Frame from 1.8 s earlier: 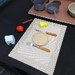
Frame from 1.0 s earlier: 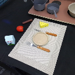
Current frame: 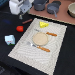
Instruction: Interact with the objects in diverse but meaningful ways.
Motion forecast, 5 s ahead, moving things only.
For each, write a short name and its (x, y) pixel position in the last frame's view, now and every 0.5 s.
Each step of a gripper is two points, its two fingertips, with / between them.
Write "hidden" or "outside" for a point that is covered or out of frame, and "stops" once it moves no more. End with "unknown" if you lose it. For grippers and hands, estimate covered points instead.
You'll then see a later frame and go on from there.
red tomato: (20, 29) (20, 29) (20, 29) (20, 29) hidden hidden (23, 29) (27, 26) (31, 27) hidden (41, 34)
gripper: (22, 16)/(28, 10) (19, 23)/(25, 17) (19, 27)/(23, 20) (18, 30)/(22, 23) (20, 32)/(23, 25) (20, 31)/(23, 27) (22, 31)/(24, 27) (26, 26)/(28, 22) (31, 28)/(33, 24) (35, 30)/(37, 25) (40, 33)/(41, 28)

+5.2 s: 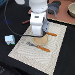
red tomato: (41, 34) (41, 36) (41, 36) (42, 36) (42, 36) (41, 36) (41, 36) (42, 36) (42, 36) (42, 36) (42, 37)
gripper: (41, 34)/(42, 30) (41, 37)/(42, 32) (41, 37)/(44, 31) (42, 36)/(44, 29) (44, 29)/(46, 22) (47, 24)/(48, 17) (46, 21)/(46, 14) (44, 22)/(44, 15) (44, 23)/(44, 16) (43, 25)/(43, 18) (43, 26)/(42, 20)

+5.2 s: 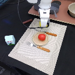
yellow cheese wedge: (43, 25) (44, 24) (44, 23) (47, 18) (44, 21) (40, 26) (32, 35) (25, 44) (22, 51) (22, 52) (22, 52)
gripper: (42, 27)/(42, 20) (42, 27)/(42, 21) (44, 25)/(43, 21) (47, 18)/(46, 15) (44, 21)/(44, 17) (38, 28)/(39, 23) (29, 36)/(31, 31) (21, 46)/(24, 40) (18, 54)/(22, 48) (18, 55)/(23, 47) (15, 55)/(22, 45)

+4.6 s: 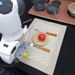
gripper: (18, 55)/(23, 46) (14, 55)/(21, 44) (2, 48)/(12, 38) outside/(12, 32) (0, 36)/(15, 31) (3, 38)/(16, 33) (3, 38)/(15, 34) (3, 38)/(15, 34) (2, 39)/(13, 35) (2, 41)/(13, 37) (4, 41)/(13, 38)

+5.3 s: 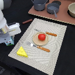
light blue milk carton: (9, 41) (18, 34) (29, 23) (36, 17) (39, 16) (39, 19) (39, 21) (40, 21) stops
gripper: (5, 41)/(12, 38) (14, 35)/(21, 32) (25, 22)/(32, 19) (34, 16)/(39, 12) (37, 15)/(41, 11) (37, 20)/(40, 16) (38, 20)/(42, 16) (41, 12)/(45, 7) (35, 11)/(40, 6) (29, 14)/(34, 9) (29, 17)/(31, 11)

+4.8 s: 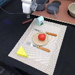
brown sausage: (27, 22) (27, 22) (27, 22) (27, 22) (27, 22) (27, 22) (27, 21) (27, 21) (26, 16) (27, 14) (28, 16)
gripper: (29, 16)/(32, 10) (30, 19)/(29, 12) (30, 21)/(28, 15) (30, 22)/(28, 16) (28, 22)/(25, 16) (27, 22)/(25, 17) (28, 22)/(25, 17) (27, 21)/(26, 19) (27, 17)/(26, 16) (27, 13)/(27, 12) (28, 15)/(27, 14)

